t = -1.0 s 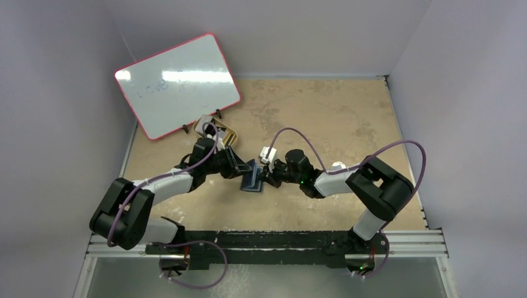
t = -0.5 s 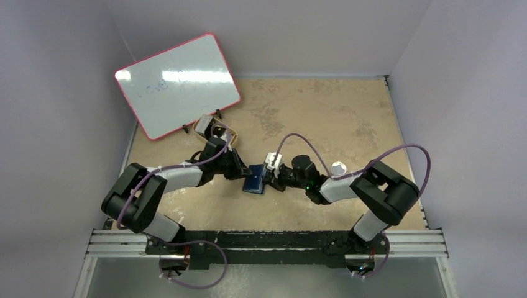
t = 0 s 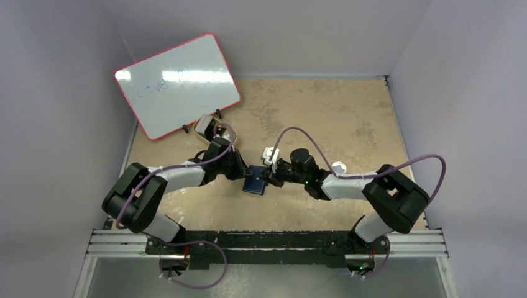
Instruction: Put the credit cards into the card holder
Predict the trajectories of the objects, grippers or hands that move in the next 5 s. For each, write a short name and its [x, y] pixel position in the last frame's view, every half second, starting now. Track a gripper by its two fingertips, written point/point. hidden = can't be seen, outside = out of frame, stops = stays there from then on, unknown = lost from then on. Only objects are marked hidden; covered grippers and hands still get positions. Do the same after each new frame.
robot's left gripper: [249, 174]/[251, 173] [248, 175]/[252, 173] [252, 176]/[253, 175] [254, 176]/[256, 176] [256, 173]/[258, 172] [262, 185]/[262, 185] [262, 185]/[262, 184] [261, 184]/[262, 184] [260, 177]/[262, 176] [246, 180]/[248, 179] [249, 183]/[251, 183]
robot's right gripper: [259, 176]/[260, 174] [265, 166]/[268, 165] [271, 177]/[274, 178] [273, 177]/[276, 178] [275, 180]/[277, 180] [274, 184]/[275, 185] [272, 183]/[274, 184] [269, 181]/[270, 181] [267, 179]/[268, 179] stops

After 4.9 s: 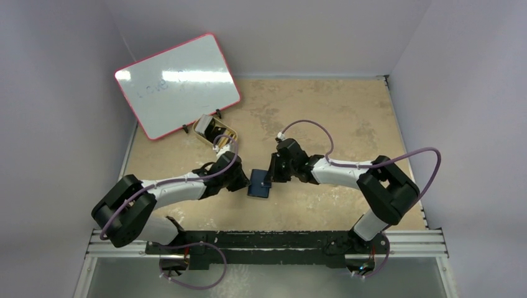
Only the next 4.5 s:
robot's left gripper: [248, 183]/[250, 183] [250, 184]/[252, 183] [251, 184]/[253, 183] [252, 185]/[254, 184] [253, 185]/[254, 184] [253, 185]/[254, 184] [253, 185]/[254, 184] [245, 176]/[248, 175] [219, 158]/[232, 153] [198, 133]/[216, 127]
robot's right gripper: [265, 180]/[265, 180] [268, 181]/[268, 181] [272, 181]/[273, 181] [269, 183]/[270, 183] [267, 183]/[268, 183] [266, 181]/[267, 181] [266, 182]/[267, 182] [262, 179]/[263, 179] [262, 156]/[270, 156] [282, 126]/[306, 128]

